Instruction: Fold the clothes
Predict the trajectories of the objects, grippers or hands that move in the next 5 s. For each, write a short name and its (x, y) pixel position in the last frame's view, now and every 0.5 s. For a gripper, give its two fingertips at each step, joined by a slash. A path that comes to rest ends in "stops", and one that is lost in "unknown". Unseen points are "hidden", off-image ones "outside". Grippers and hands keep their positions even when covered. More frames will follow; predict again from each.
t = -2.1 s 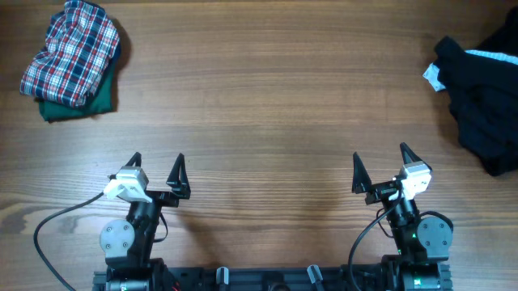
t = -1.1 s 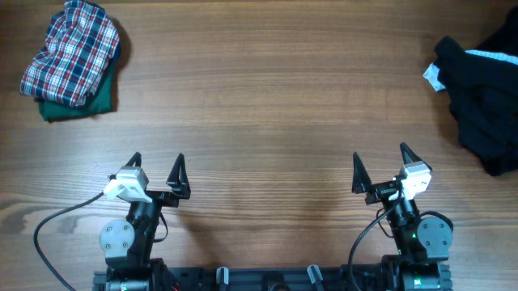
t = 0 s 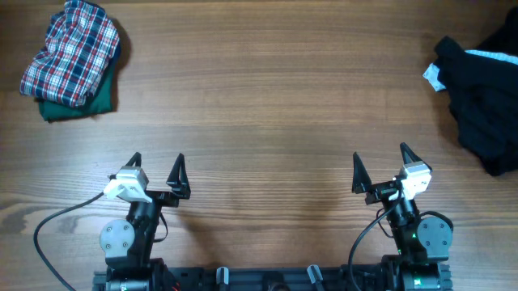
robot's left gripper: (140, 154)/(179, 154) (140, 154)/(179, 154) (149, 153)/(186, 156) (153, 145)/(188, 146) (170, 103)/(202, 98) (177, 86)/(215, 84) (172, 92)/(211, 89) (203, 83)/(240, 85) stops
robot's right gripper: (358, 153)/(400, 144) (355, 154)/(398, 143) (358, 151)/(395, 141) (356, 141)/(390, 135) (344, 87)/(378, 89) (343, 68)/(380, 67) (351, 70)/(390, 72) (440, 54)/(480, 79) outside outside outside

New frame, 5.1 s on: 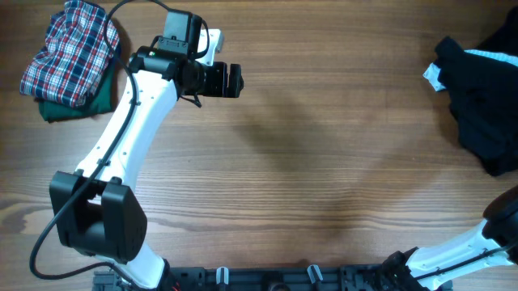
black t-shirt: (488, 99) (485, 96) (406, 74) (306, 63) (290, 70) (290, 85) (364, 91) (338, 94) (297, 99) (291, 105) (291, 105)
robot's left gripper: (205, 82)/(241, 84) (205, 79)/(242, 81) (183, 71)/(219, 67) (154, 75)/(189, 63) (154, 75)/(189, 64) (154, 76)/(189, 64) (154, 76)/(189, 64) (111, 68)/(147, 51) (109, 67)/(145, 50) (155, 48)/(192, 39) (217, 42)/(252, 45)
robot's right gripper: outside outside outside outside outside outside outside outside (226, 41)/(255, 33) (301, 33)/(332, 35) (347, 38)/(377, 47)

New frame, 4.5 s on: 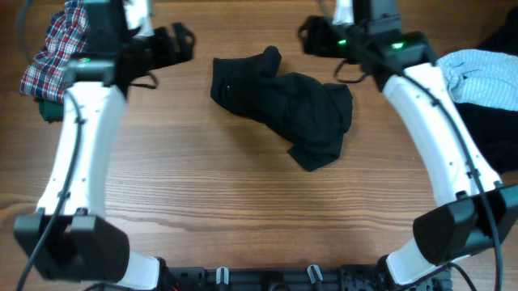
black t-shirt: (291, 105) (291, 105) (291, 105) (291, 105) (288, 101) (275, 107) (264, 118) (251, 121) stops
robot's left gripper: (161, 46)/(199, 38) (219, 42)/(254, 45) (247, 50)/(276, 59) (258, 61)/(263, 62) (244, 51)/(244, 51) (200, 41)/(200, 41) (190, 97)/(190, 97) (158, 75)/(158, 75) stops
robot's right gripper: (307, 32)/(338, 36) (347, 39)/(377, 48) (347, 40)/(378, 50) (349, 40)/(380, 49) (349, 41)/(382, 51) (344, 52)/(376, 62) (337, 66)/(368, 75) (339, 91)/(349, 94) (320, 107)/(335, 110) (325, 109)/(341, 113) (329, 113)/(330, 113)

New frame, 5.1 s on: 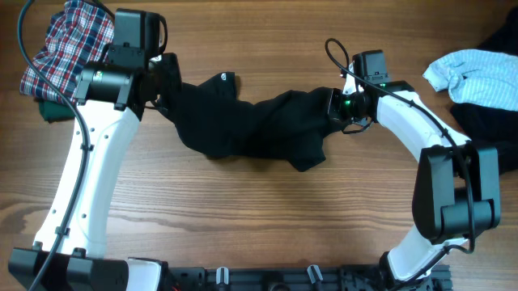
black t-shirt: (249, 121) (252, 118) (282, 86) (285, 49) (287, 47) (296, 40) (283, 59) (280, 77) (281, 93) (282, 109) (282, 112)
robot's left gripper: (159, 72)/(159, 72) (159, 69)/(159, 69) (159, 39)/(159, 39) outside outside outside (145, 11)/(145, 11) (136, 82)/(168, 74) (147, 33)/(179, 24) (179, 41)/(206, 37) (193, 58)/(216, 57)
robot's right gripper: (328, 112)/(329, 112) (349, 83)/(349, 83) (399, 29)/(399, 29) outside outside outside outside (395, 61)/(420, 64) (393, 34)/(422, 36) (371, 41)/(395, 43) (360, 52)/(382, 53)

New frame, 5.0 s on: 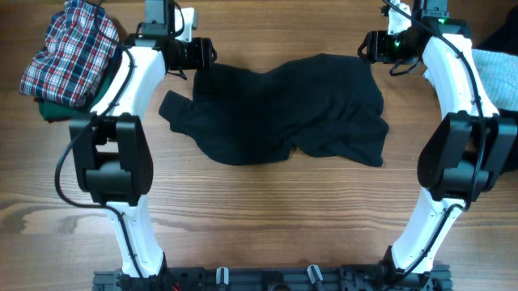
black t-shirt: (282, 112) (282, 112) (282, 112) (282, 112) (282, 112) (282, 112) (282, 111) (274, 100) (261, 78) (272, 72) (261, 93)
robot's left gripper: (193, 58)/(216, 57) (195, 68)/(216, 67) (199, 72)/(218, 72) (200, 72)/(217, 72) (201, 72)/(217, 72) (201, 72)/(217, 71) (209, 70)/(209, 70) (197, 51)/(197, 51) (162, 4)/(162, 4) outside (75, 15)/(76, 15)
robot's right gripper: (360, 52)/(382, 53) (354, 59)/(375, 60) (355, 56)/(370, 57) (353, 64)/(370, 65) (355, 62)/(373, 64) (355, 63)/(370, 65) (355, 66)/(355, 66) (367, 41)/(367, 41) (400, 15)/(401, 15) (450, 25)/(450, 25) (487, 62)/(488, 62)

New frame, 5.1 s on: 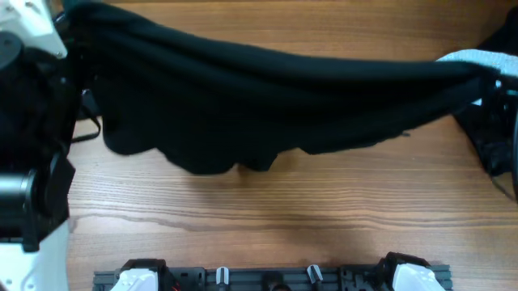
black t-shirt: (257, 99) (267, 104) (270, 99) (274, 95) (280, 97) (279, 94) (279, 94) (279, 94) (281, 91) (283, 89) (285, 87)
robot's left gripper: (73, 20)/(73, 19) (111, 23)/(111, 23) (130, 16)/(130, 16) (168, 13)/(168, 13) (160, 21)/(194, 17) (167, 61)/(204, 56) (182, 105)/(206, 101) (195, 134)/(211, 132) (200, 138)/(210, 135) (207, 123)/(207, 122) (190, 81)/(190, 81)
robot's right gripper: (487, 75)/(487, 75) (478, 88)/(479, 88) (452, 56)/(452, 56) (432, 37)/(432, 37) (402, 35)/(421, 39) (389, 55)/(420, 65) (385, 81)/(411, 91) (379, 90)/(403, 100) (377, 87)/(401, 97) (377, 88)/(400, 98) (369, 99)/(391, 109)

